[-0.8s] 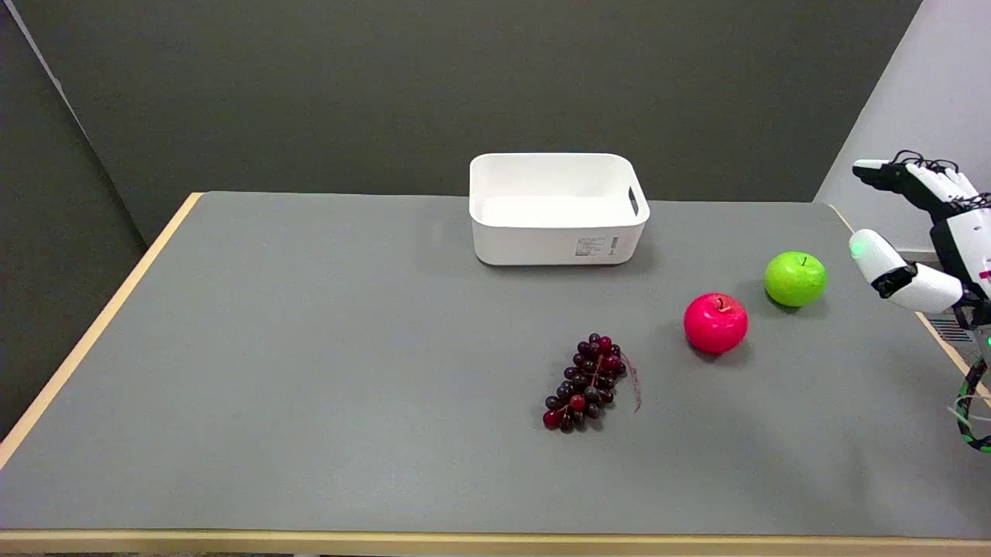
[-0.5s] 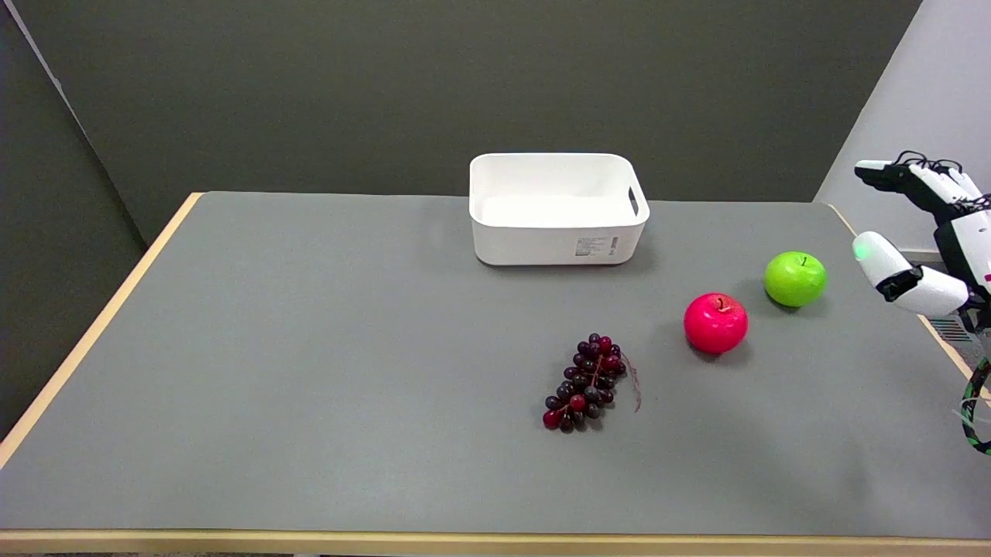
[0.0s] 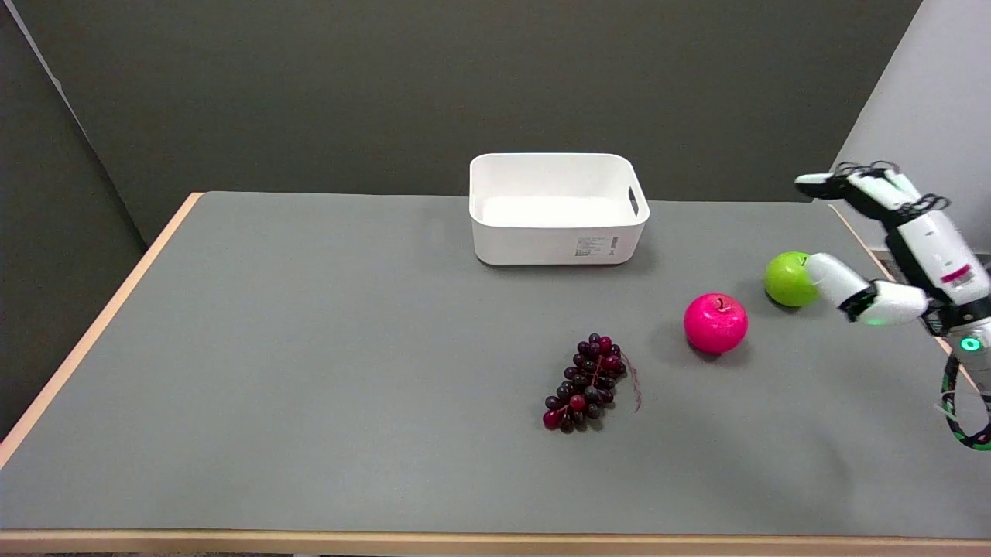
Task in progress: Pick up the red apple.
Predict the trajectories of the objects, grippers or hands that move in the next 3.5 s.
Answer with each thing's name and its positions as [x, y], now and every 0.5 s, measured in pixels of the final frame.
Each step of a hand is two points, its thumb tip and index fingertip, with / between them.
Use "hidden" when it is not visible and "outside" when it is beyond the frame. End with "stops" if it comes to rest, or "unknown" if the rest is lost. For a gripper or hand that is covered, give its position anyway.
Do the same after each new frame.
red apple: [715, 323] [715, 323] [715, 323] [715, 323] [715, 323] [714, 328] [711, 337] [700, 307]
white robot hand: [810, 263]/[797, 183] [725, 320]/[703, 241] [685, 334]/[666, 263] [673, 337]/[658, 273] [684, 340]/[673, 280] [692, 352]/[679, 295] [685, 370]/[681, 306] [669, 346]/[674, 275]

